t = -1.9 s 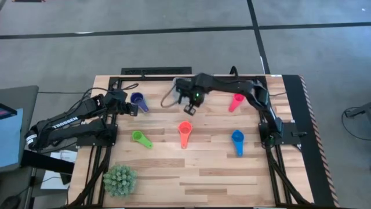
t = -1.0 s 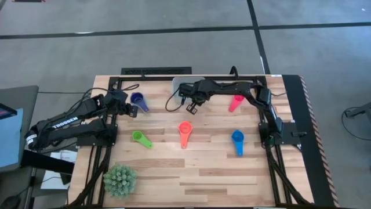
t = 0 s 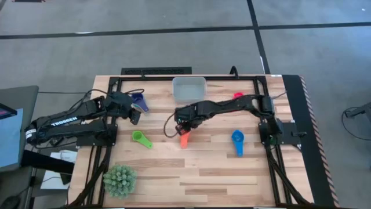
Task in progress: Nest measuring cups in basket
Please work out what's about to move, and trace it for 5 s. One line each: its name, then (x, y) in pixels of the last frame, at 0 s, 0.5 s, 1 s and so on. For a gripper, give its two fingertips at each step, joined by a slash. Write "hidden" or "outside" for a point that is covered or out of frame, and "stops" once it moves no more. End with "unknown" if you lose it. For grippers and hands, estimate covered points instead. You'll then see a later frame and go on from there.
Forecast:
orange measuring cup: (185, 132) (156, 146) (144, 152) (144, 152) (145, 151) (148, 143) (148, 142) (149, 140) (150, 144) (148, 139) (143, 121)
robot's left gripper: (141, 112)/(141, 112) (141, 113)/(141, 113) (144, 127)/(145, 129) (141, 149)/(142, 152) (136, 150)/(137, 153) (136, 148)/(137, 149) (131, 140)/(136, 140) (134, 141)/(140, 140) (137, 143)/(140, 143) (143, 143)/(143, 143) (141, 118)/(141, 118)
robot's right gripper: (185, 128)/(191, 125) (184, 129)/(188, 127) (186, 108)/(190, 104) (193, 95)/(196, 91) (192, 95)/(195, 91) (191, 98)/(193, 94) (188, 99)/(191, 95) (189, 100)/(191, 95) (189, 98)/(191, 94) (192, 94)/(193, 91) (193, 98)/(195, 95)

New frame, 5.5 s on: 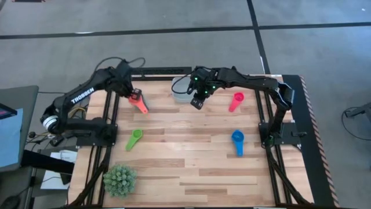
blue measuring cup: (238, 141) (238, 141) (238, 141) (238, 141) (238, 141) (238, 141) (238, 141) (238, 141) (232, 138) (205, 123) (185, 109)
robot's left gripper: (130, 95)/(130, 95) (132, 94)/(132, 95) (128, 92)/(133, 93) (128, 100)/(132, 101) (133, 91)/(135, 92) (135, 83)/(138, 84) (141, 83)/(143, 85) (142, 86)/(144, 88) (144, 88)/(146, 90) (154, 96)/(156, 97) (174, 105)/(176, 107)
robot's right gripper: (194, 101)/(195, 98) (193, 100)/(195, 98) (195, 98)/(197, 95) (195, 97)/(198, 95) (201, 103)/(204, 101) (214, 123)/(217, 121) (236, 130)/(239, 128) (241, 135)/(245, 132) (232, 133)/(237, 131) (207, 120)/(208, 120) (187, 104)/(187, 104)

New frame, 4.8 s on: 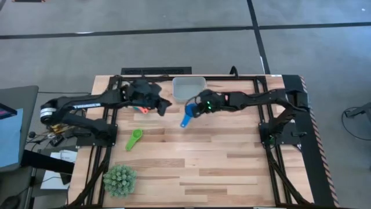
blue measuring cup: (189, 113) (180, 104) (178, 101) (163, 97) (135, 95) (135, 98) (133, 100) (134, 101) (138, 102) stops
robot's left gripper: (170, 101)/(171, 103) (175, 106)/(177, 108) (177, 104)/(177, 105) (163, 100)/(163, 100) (139, 99)/(139, 99) (137, 98)/(137, 98) (138, 100)/(138, 100) (138, 103)/(138, 102) (140, 104)/(141, 101) (141, 113)/(144, 110) (139, 106)/(142, 104)
robot's right gripper: (195, 109)/(195, 109) (185, 98)/(186, 98) (183, 94)/(183, 94) (184, 92)/(187, 90) (186, 91)/(191, 87) (188, 96)/(192, 92) (189, 96)/(192, 92) (189, 96)/(192, 92) (189, 96)/(192, 92) (189, 94)/(192, 90) (191, 96)/(195, 92)

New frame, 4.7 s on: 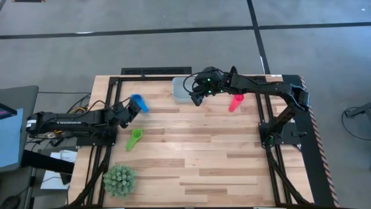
pink measuring cup: (237, 101) (237, 101) (237, 101) (236, 101) (235, 102) (234, 103) (213, 99) (185, 94) (165, 92) (151, 92) (137, 93)
robot's left gripper: (139, 110)/(141, 108) (142, 105)/(145, 104) (143, 100)/(146, 100) (137, 116)/(141, 118) (138, 115)/(141, 117) (137, 111)/(141, 112) (155, 103)/(158, 104) (169, 101)/(171, 103) (168, 101)/(171, 103) (163, 96)/(163, 96) (146, 96)/(146, 96)
robot's right gripper: (189, 94)/(192, 90) (205, 97)/(209, 94) (234, 96)/(238, 96) (237, 98)/(244, 98) (241, 98)/(246, 98) (239, 97)/(239, 96) (219, 94)/(219, 94) (187, 87)/(187, 87) (170, 87)/(171, 87) (172, 89)/(174, 88) (176, 91)/(181, 86)

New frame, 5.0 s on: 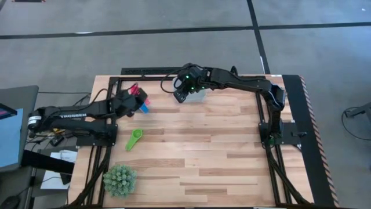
pink measuring cup: (137, 93) (136, 98) (136, 100) (138, 100) stops
robot's left gripper: (146, 96)/(146, 96) (142, 99)/(142, 99) (142, 102)/(142, 102) (143, 102)/(143, 101) (144, 104)/(145, 101) (148, 111)/(149, 109) (134, 118)/(135, 118) (130, 124)/(131, 124) (129, 125)/(129, 125) (130, 126)/(131, 126) (133, 127)/(136, 129)
robot's right gripper: (176, 91)/(181, 86) (178, 89)/(182, 84) (178, 89)/(182, 84) (178, 89)/(182, 84) (178, 89)/(182, 84) (179, 90)/(183, 85) (159, 98)/(161, 95) (152, 99)/(152, 99) (153, 99)/(154, 99) (157, 101)/(157, 101) (174, 84)/(174, 84)

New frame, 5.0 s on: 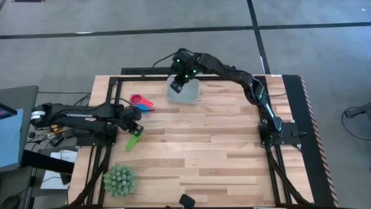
green measuring cup: (134, 139) (134, 139) (140, 138) (140, 138) (140, 138) (142, 118) (142, 101) stops
robot's left gripper: (133, 127)/(136, 129) (136, 130)/(138, 132) (138, 130)/(139, 131) (140, 126)/(142, 128) (140, 128)/(142, 131) (144, 127)/(144, 127) (134, 97)/(134, 97) (133, 99)/(133, 99) (133, 100)/(135, 99) (151, 89)/(152, 89) (151, 93)/(151, 93)
robot's right gripper: (174, 84)/(174, 84) (182, 78)/(182, 78) (184, 79)/(184, 78) (184, 81)/(185, 81) (190, 92)/(191, 91) (206, 86)/(206, 85) (210, 83)/(211, 83) (211, 83)/(212, 83) (211, 83)/(212, 83) (210, 81)/(210, 81) (208, 85)/(208, 85)

